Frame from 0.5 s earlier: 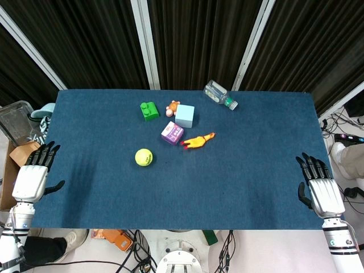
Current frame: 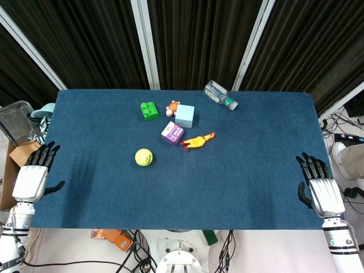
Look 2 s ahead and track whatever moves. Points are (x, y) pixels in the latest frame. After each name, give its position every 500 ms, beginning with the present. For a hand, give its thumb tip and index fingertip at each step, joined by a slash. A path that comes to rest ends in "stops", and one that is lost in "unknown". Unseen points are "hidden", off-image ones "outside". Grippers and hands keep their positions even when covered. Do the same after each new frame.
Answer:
left robot hand: (64, 181)/(60, 146) (88, 183)/(88, 147) (119, 178)/(123, 143) (132, 177)/(138, 143) (140, 175)/(147, 143)

